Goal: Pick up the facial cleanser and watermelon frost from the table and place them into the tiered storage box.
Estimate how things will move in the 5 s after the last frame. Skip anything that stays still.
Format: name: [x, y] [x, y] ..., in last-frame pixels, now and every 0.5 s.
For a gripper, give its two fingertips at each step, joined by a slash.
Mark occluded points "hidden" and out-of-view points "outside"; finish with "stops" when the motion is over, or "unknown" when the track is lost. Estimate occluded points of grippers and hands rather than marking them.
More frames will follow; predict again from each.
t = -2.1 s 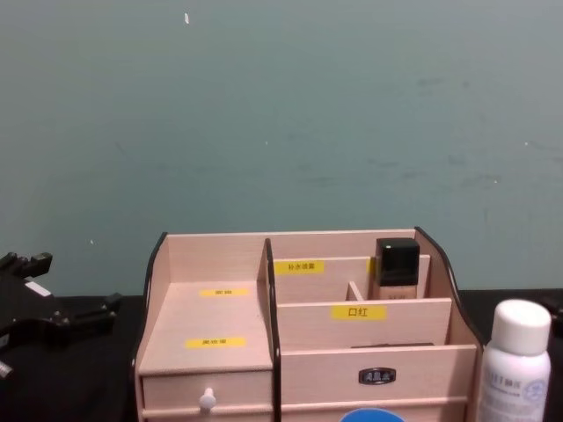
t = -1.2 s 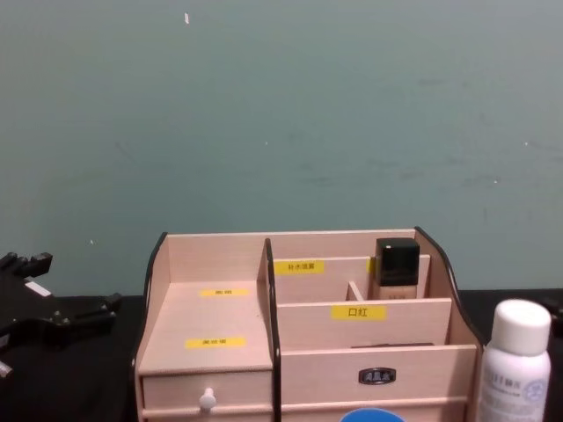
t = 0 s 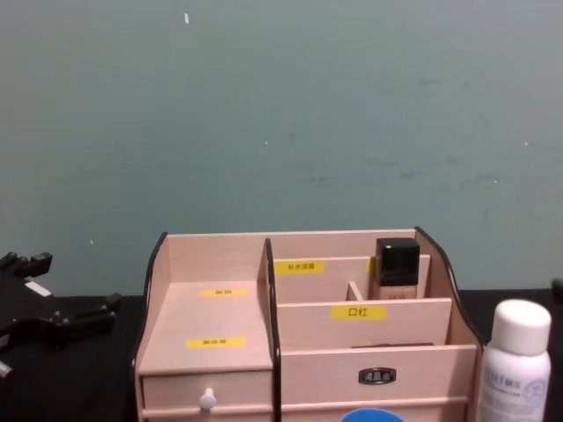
white spray bottle: [512, 402] [512, 402] [512, 402] [512, 402] [512, 402] [512, 402] [512, 402] [512, 402] [512, 401] [512, 392] [493, 331]
robot's right gripper: [561, 287]/outside outside outside outside [549, 402]/outside [509, 398]/[560, 356] [477, 391]/[527, 350] [480, 389]/[527, 350] [489, 380]/[519, 356] [489, 380]/[519, 356] [475, 313]/[504, 290]

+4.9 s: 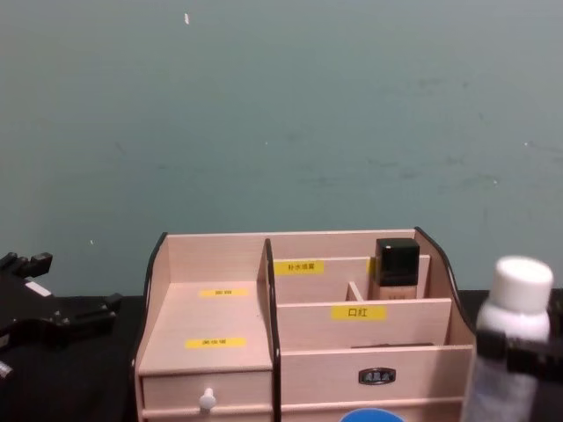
white spray bottle: [508, 361] [435, 208] [345, 180] [328, 197] [325, 214] [325, 241] [326, 272] [317, 273] stops
robot's right gripper: [484, 341]/[513, 318] [408, 187]/[439, 168] [314, 161]/[347, 146] [306, 176]/[339, 161] [303, 192]/[335, 176] [305, 228]/[335, 212] [305, 256]/[334, 239] [298, 257]/[341, 233] [320, 222]/[370, 195] [383, 245]/[440, 210] [426, 407]/[488, 356]

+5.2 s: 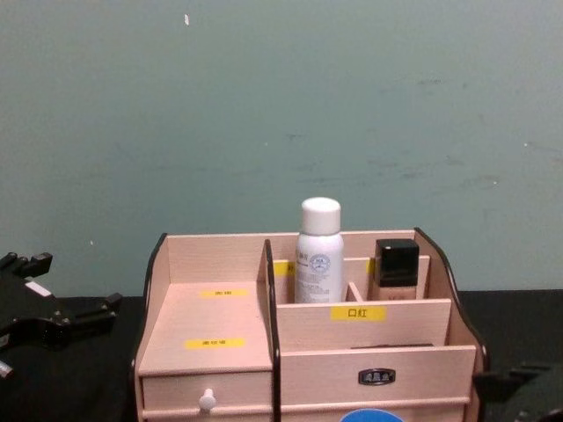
clear jar with blue lid: [371, 420] [371, 420] [371, 420] [371, 420] [371, 420] [367, 420] [362, 420] [328, 398] [251, 336] [206, 300] [211, 299]
robot's right gripper: outside/[482, 388] outside/[448, 410] outside/[422, 415] outside/[406, 415] outside/[405, 414] outside/[398, 419] outside/[396, 420] [324, 413]/[368, 375] [223, 308]/[272, 277] [179, 273]/[228, 247] [188, 272]/[234, 247]

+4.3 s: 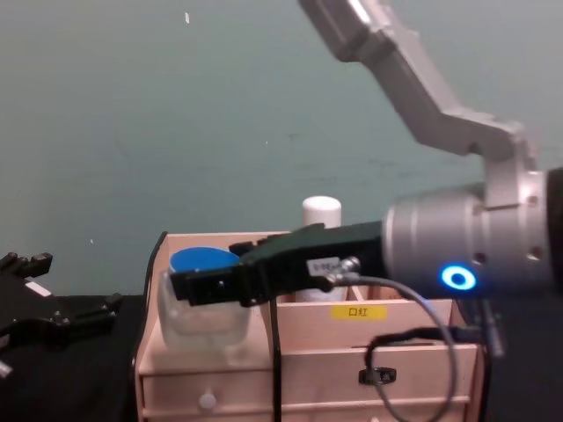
clear jar with blue lid: [204, 300] [209, 299] [214, 299] stops
robot's right gripper: [184, 283]/[234, 255] [186, 268]/[233, 244] [193, 282]/[238, 256] [195, 288]/[242, 260] [191, 256]/[254, 220] [222, 139]/[293, 108] [420, 120]/[492, 93] [505, 227]/outside [505, 238]/outside stops

